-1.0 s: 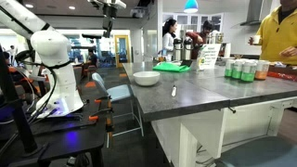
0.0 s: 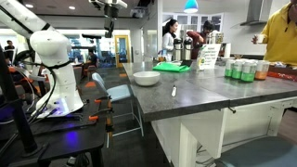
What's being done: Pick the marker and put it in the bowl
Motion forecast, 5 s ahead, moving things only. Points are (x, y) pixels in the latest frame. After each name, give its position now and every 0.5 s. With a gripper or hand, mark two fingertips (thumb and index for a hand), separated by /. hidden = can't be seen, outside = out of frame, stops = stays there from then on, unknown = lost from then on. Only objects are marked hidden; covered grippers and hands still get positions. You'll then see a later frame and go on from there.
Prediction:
white marker with black cap: (174, 91) (174, 91) (174, 91) (174, 91) (174, 91) (174, 91) (174, 91) (174, 91) (174, 91) (177, 91) (176, 82)
white paper cup: (260, 39) (260, 39) (260, 39) (259, 40) (258, 40) (258, 40) (258, 40) (258, 40) (257, 41) (255, 41) (254, 41)
human hand (yellow sleeve) on the left: (257, 36)/(256, 39) (257, 36)/(256, 39) (257, 37)/(256, 39) (256, 37)/(255, 40) (255, 38)/(255, 40) (255, 38)/(255, 40) (255, 38)/(255, 40) (255, 38)/(254, 40) (254, 38)/(254, 41) (252, 38)/(251, 41) (251, 38)/(250, 41)
human hand (yellow sleeve) on the right: outside outside (292, 8)/(293, 5) (290, 9)/(291, 6) (287, 49)/(285, 51) (286, 49)/(284, 52) (286, 50)/(284, 53) (285, 52)/(283, 55) (281, 58)/(278, 61) (275, 61)/(272, 64) (271, 61)/(269, 65)
gripper: (108, 38)/(110, 38) (125, 42)/(124, 43) (144, 55)/(136, 56) (157, 64)/(144, 64) (158, 64)/(145, 65) (170, 69)/(154, 70) (177, 78)/(161, 79) (182, 83)/(166, 84) (184, 89)/(172, 89) (181, 90)/(177, 90) (180, 82)/(176, 83)

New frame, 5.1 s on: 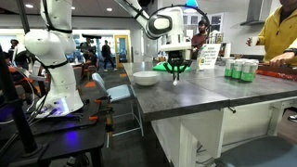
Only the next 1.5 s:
white marker with black cap: (176, 80) (162, 69) (149, 68) (146, 71)
white paper cup: (254, 41) (255, 39) (253, 37) (246, 39)
human hand (yellow sleeve) on the left: (251, 38)/(250, 41) (252, 37)/(251, 40) (251, 35)/(249, 39) (246, 36)/(243, 39)
human hand (yellow sleeve) on the right: (271, 61)/(269, 65) (275, 39)/(272, 42) (259, 33)/(256, 37) (248, 38)/(244, 41)
gripper: (178, 80)/(175, 81) (165, 68)/(162, 69) (152, 67)/(150, 67) (149, 68)/(146, 68)

